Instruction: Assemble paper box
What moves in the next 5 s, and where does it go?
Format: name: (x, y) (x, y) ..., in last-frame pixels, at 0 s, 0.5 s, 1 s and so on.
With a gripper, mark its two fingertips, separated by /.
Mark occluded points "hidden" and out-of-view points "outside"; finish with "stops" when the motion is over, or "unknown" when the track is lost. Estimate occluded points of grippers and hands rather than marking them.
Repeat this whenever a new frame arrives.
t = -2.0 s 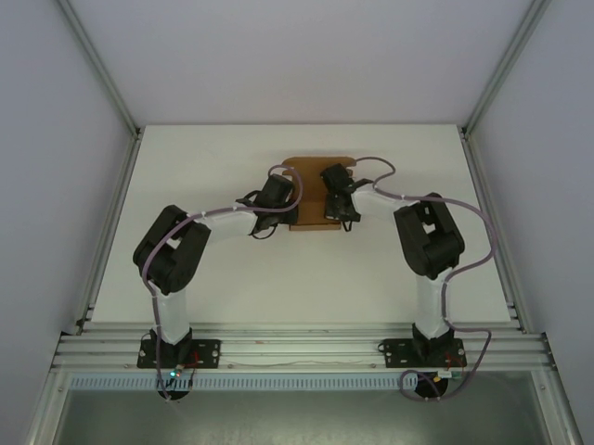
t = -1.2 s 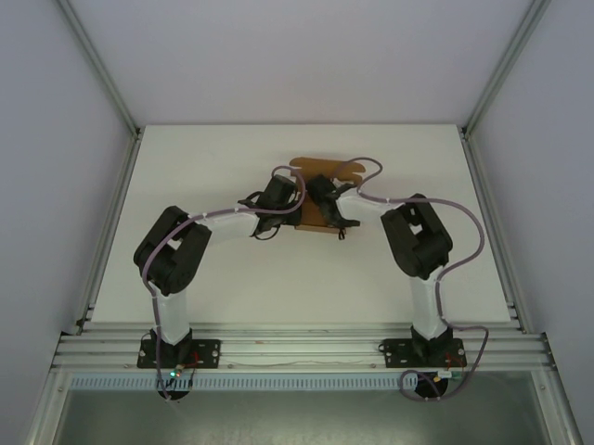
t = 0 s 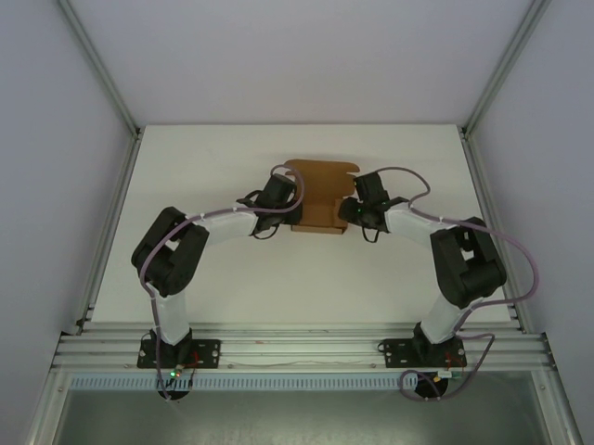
brown cardboard box: (320, 195) (319, 195) (313, 178) (310, 176) (310, 176) (306, 175) (305, 174) (305, 174) (305, 179) (296, 181) (295, 182)
robot's left gripper: (295, 210)/(303, 212) (298, 212)/(301, 213) (290, 192)/(292, 193) (285, 188)/(287, 188) (286, 184)/(288, 184) (287, 184)/(289, 184) (286, 183)/(288, 183) (280, 182)/(282, 183) (277, 185)/(278, 185) stops
robot's right gripper: (337, 213)/(350, 214) (334, 215)/(344, 216) (341, 203)/(355, 202) (345, 188)/(351, 186) (339, 191)/(342, 189) (334, 189)/(338, 185) (332, 186)/(335, 185) (322, 186)/(324, 185) (319, 186)/(320, 186) (317, 182)/(317, 182) (308, 183)/(318, 183)

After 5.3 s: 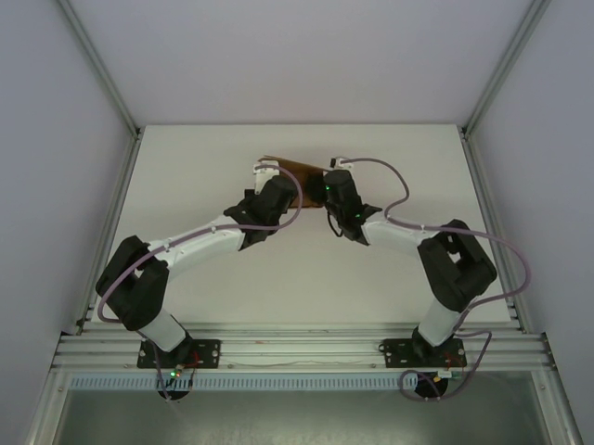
brown cardboard box: (297, 183) (311, 188) (323, 190) (315, 181) (308, 171) (304, 172) (304, 170) (304, 172) (309, 180) (313, 183) (306, 183)
robot's left gripper: (273, 186)/(275, 186) (287, 187)/(288, 187) (294, 187)/(296, 187) (279, 185)/(280, 185) (286, 184)/(288, 184) (288, 184)/(290, 184) (288, 181)/(290, 181) (285, 182)/(286, 182) (288, 186)/(289, 187) (288, 186)/(290, 186) (282, 187)/(283, 187)
robot's right gripper: (303, 181)/(315, 181) (309, 192)/(337, 189) (319, 206)/(344, 202) (332, 204)/(359, 202) (335, 186)/(346, 186) (332, 184)/(337, 182) (331, 182)/(333, 181) (324, 184)/(328, 183) (326, 193)/(334, 191) (331, 194)/(340, 193) (327, 191)/(328, 191)

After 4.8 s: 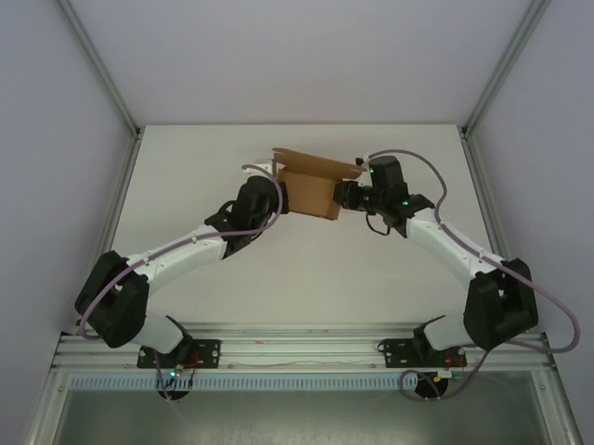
brown cardboard box: (312, 183) (296, 184) (307, 178) (316, 172) (320, 170) (324, 169) (321, 167) (317, 171) (311, 181) (305, 205) (305, 206)
robot's left gripper: (286, 185)/(288, 185) (278, 191)/(280, 191) (287, 190)/(289, 190) (292, 184)/(293, 184) (291, 180)/(293, 180) (293, 180)/(294, 181) (291, 181)/(293, 181) (292, 183)/(293, 183) (289, 201)/(290, 201) (275, 223)/(294, 223) (250, 186)/(282, 193)
robot's right gripper: (329, 194)/(334, 193) (322, 187)/(323, 187) (331, 195)/(346, 195) (331, 188)/(354, 188) (336, 192)/(346, 192) (337, 194)/(338, 194) (324, 197)/(336, 195) (335, 184)/(366, 181) (353, 187)/(384, 188) (348, 198)/(379, 198) (331, 186)/(356, 166)

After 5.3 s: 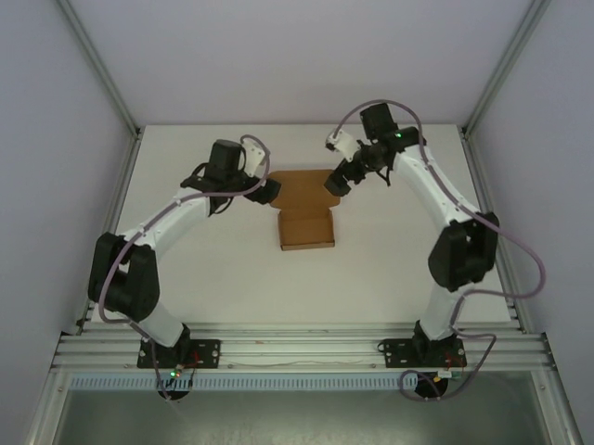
brown cardboard box: (305, 207) (305, 206) (307, 204) (311, 202) (315, 199) (312, 206) (309, 213) (307, 217) (309, 209) (311, 200) (314, 191)
robot's left gripper: (255, 170)/(280, 187) (271, 171)/(283, 191) (278, 181)/(279, 181) (284, 186)/(284, 186) (289, 182)/(290, 182) (264, 172)/(287, 191) (273, 169)/(284, 196) (283, 194)/(284, 200) (286, 182)/(287, 183) (289, 177)/(290, 177) (294, 169)/(295, 169)
robot's right gripper: (326, 187)/(336, 158) (326, 189)/(327, 175) (328, 185)/(328, 184) (333, 176)/(333, 176) (334, 182)/(335, 182) (327, 192)/(327, 192) (329, 203)/(329, 202) (327, 199)/(327, 198) (327, 183)/(328, 182) (324, 179)/(325, 179) (324, 171)/(324, 171)

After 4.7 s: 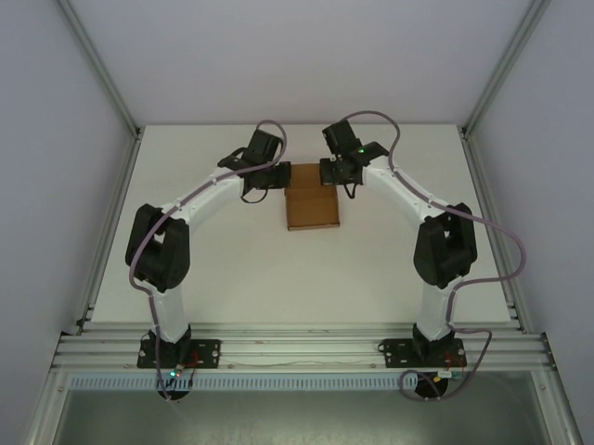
brown cardboard box: (312, 197) (315, 187) (313, 186) (307, 186) (306, 200) (305, 205) (308, 206) (311, 197) (306, 191) (301, 188) (300, 197)
robot's left gripper: (290, 178)/(291, 178) (297, 166)/(298, 166) (294, 165)/(298, 165) (265, 169)/(287, 176) (275, 168)/(287, 180) (281, 187)/(285, 192) (284, 192)/(284, 192) (288, 184)/(289, 184) (286, 168)/(287, 168) (286, 175)/(286, 175) (286, 198)/(286, 198)
robot's right gripper: (323, 175)/(324, 175) (326, 170)/(327, 170) (326, 170)/(326, 170) (328, 174)/(329, 174) (326, 185)/(326, 185) (326, 184)/(326, 183) (325, 192)/(329, 186) (329, 182)/(329, 182) (320, 167)/(321, 167) (318, 180)/(318, 180) (320, 196)/(320, 196)

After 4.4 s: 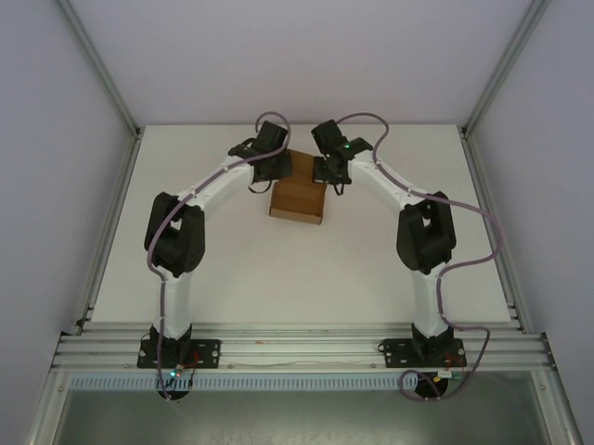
brown cardboard box: (301, 186) (300, 196) (299, 205) (298, 214) (292, 222) (290, 223) (288, 223) (291, 221) (298, 222) (300, 222) (302, 216)
robot's left gripper: (286, 170)/(287, 170) (285, 195)/(285, 195) (289, 210)/(291, 210) (275, 215)/(302, 214) (242, 198)/(272, 189) (261, 213)/(284, 204) (267, 229)/(281, 223) (272, 226)/(282, 222) (277, 223)/(284, 220) (280, 222)/(284, 220) (282, 220)/(286, 218)
robot's right gripper: (318, 177)/(319, 177) (318, 193)/(318, 193) (323, 208)/(324, 208) (320, 211)/(320, 211) (315, 214)/(315, 213) (310, 216)/(310, 216) (305, 237)/(316, 229) (305, 246)/(331, 229) (312, 204)/(337, 203) (306, 214)/(320, 219) (302, 211)/(308, 214)

